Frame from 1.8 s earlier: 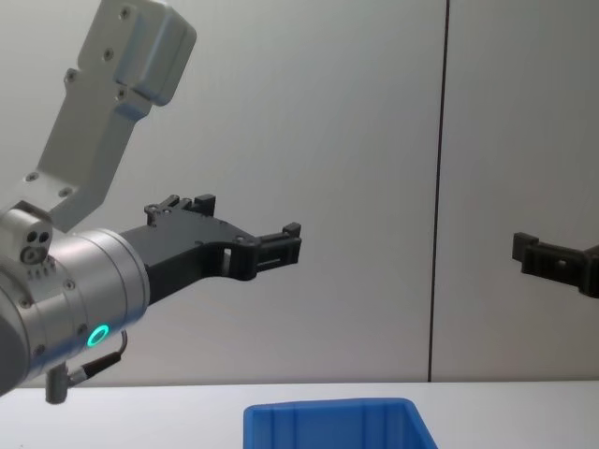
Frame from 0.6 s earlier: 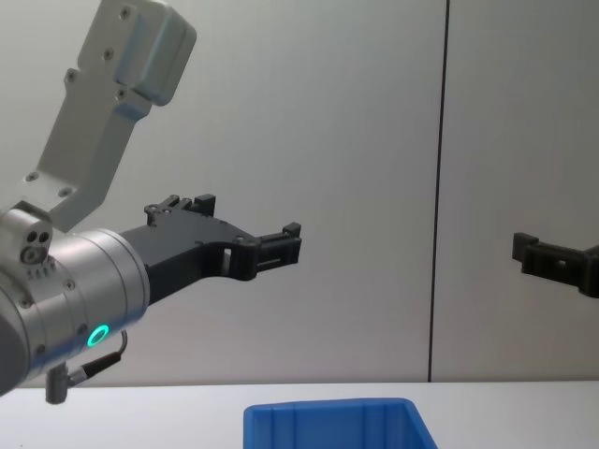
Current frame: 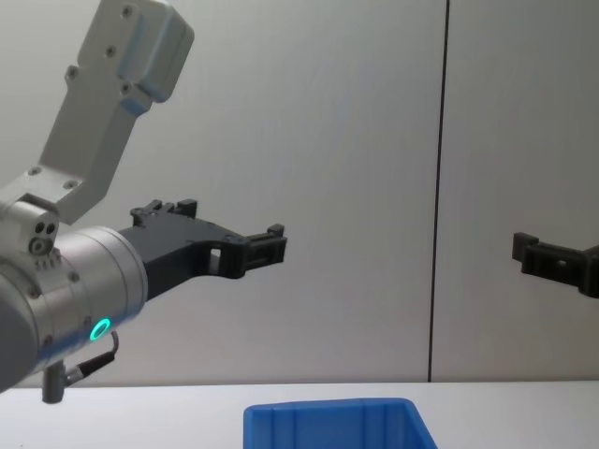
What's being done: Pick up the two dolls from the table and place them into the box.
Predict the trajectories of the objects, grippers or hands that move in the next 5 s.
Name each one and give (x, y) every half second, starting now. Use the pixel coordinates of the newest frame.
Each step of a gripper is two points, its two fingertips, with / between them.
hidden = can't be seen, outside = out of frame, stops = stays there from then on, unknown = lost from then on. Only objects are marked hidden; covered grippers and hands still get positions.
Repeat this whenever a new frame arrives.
brown toy lion: hidden hidden hidden hidden hidden hidden hidden hidden hidden (133, 413) (198, 344)
left gripper: (278, 234)/(189, 208) (229, 264)/(139, 246) (193, 328)/(104, 314) (178, 388)/(92, 380) (164, 447)/(80, 446) outside outside outside outside (153, 421)/(115, 414) (215, 354)/(178, 343)

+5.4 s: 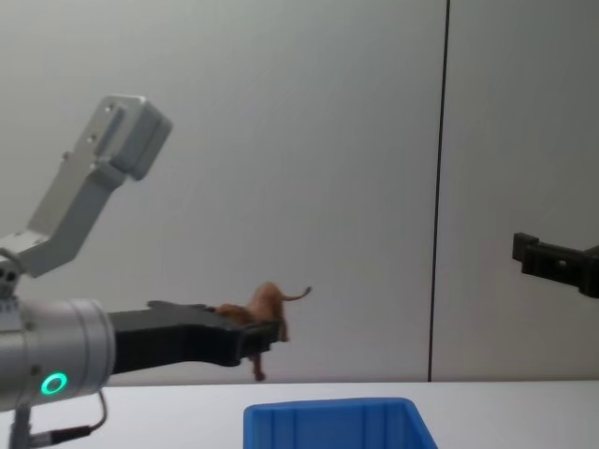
left gripper: (272, 330)/(237, 318) (291, 340)/(243, 320) (309, 349)/(250, 321) (276, 338)/(210, 306) (225, 313)/(152, 280) (204, 301)/(128, 268) (196, 296)/(119, 264) stops
right gripper: (520, 246)/(597, 215) (520, 246)/(597, 215) (520, 246)/(597, 215) (520, 246)/(597, 215) (520, 246)/(597, 215) (535, 267)/(597, 235) (562, 333)/(597, 300) outside outside outside outside

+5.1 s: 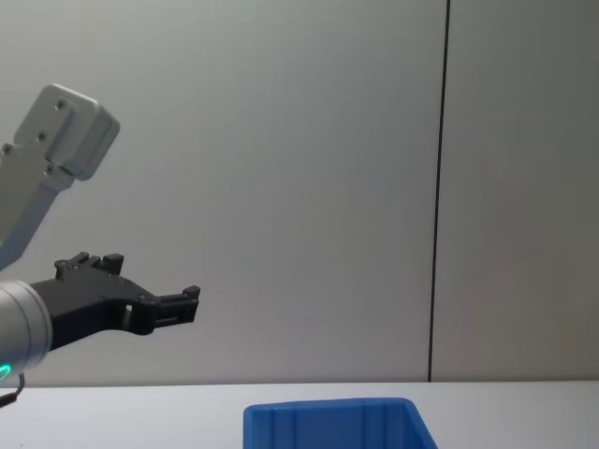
pink toy pig: hidden hidden hidden hidden (512, 407) (486, 362) hidden hidden hidden hidden hidden
right gripper: outside outside outside outside outside (428, 368)/(473, 348) (375, 348)/(439, 313) (409, 349)/(486, 310) (503, 377)/(572, 341) (571, 429)/(597, 394) outside

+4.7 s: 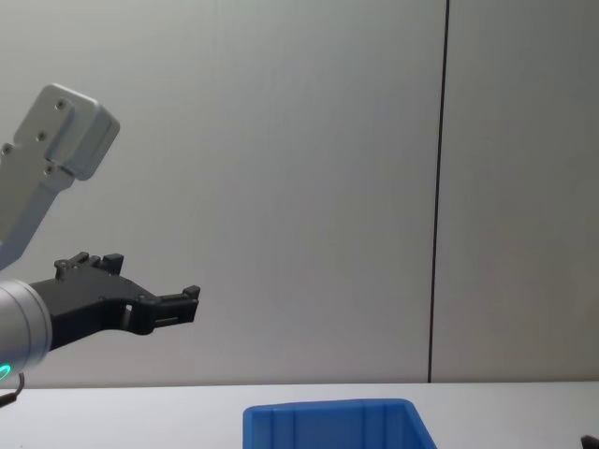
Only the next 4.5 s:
right gripper: (588, 446)/(597, 412) outside outside outside outside outside outside (351, 337)/(401, 310) (349, 321)/(408, 293) (346, 300)/(417, 271)

